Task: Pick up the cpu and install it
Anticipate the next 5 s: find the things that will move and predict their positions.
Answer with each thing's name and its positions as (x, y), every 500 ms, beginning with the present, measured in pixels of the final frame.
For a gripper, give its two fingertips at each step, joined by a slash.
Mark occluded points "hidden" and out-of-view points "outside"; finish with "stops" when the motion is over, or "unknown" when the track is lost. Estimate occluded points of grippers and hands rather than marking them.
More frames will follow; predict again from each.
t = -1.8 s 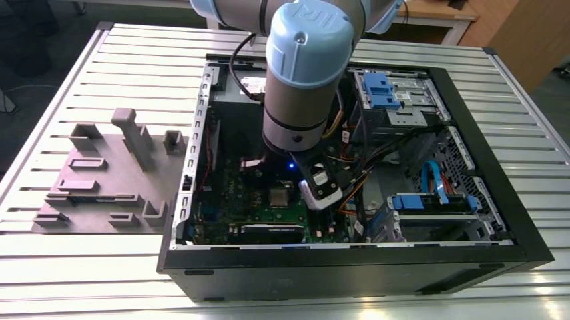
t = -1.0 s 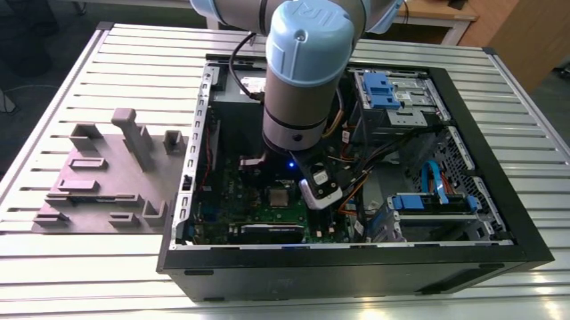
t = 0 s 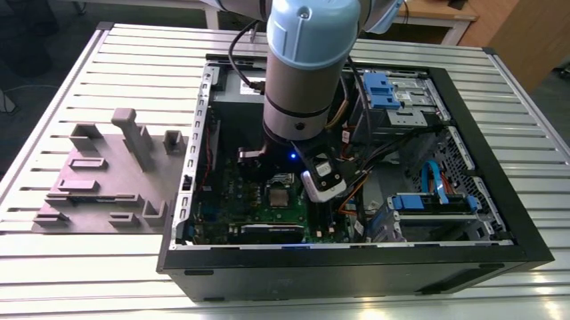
gripper: (301, 195)/(267, 195) (300, 195)/(268, 195) (294, 196)/(273, 196) (289, 196)/(279, 196) (284, 196)/(284, 196) stops

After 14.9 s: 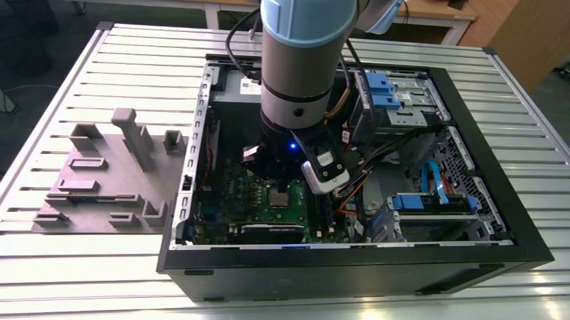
gripper: (286, 192)/(286, 192) (286, 192)/(286, 192) (290, 192)/(290, 192) (296, 191)/(296, 191) stops

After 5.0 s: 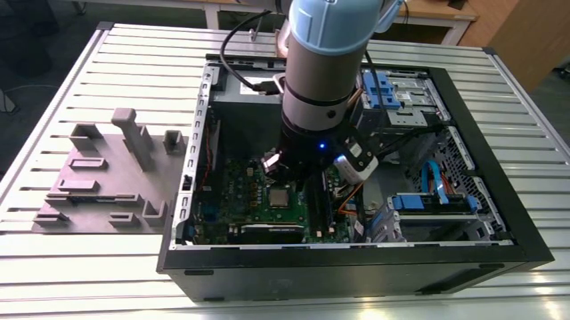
gripper: (300, 191)/(300, 191) (300, 188)/(300, 188) (302, 185)/(302, 185) (303, 182)/(303, 182) (303, 179)/(303, 179) stops

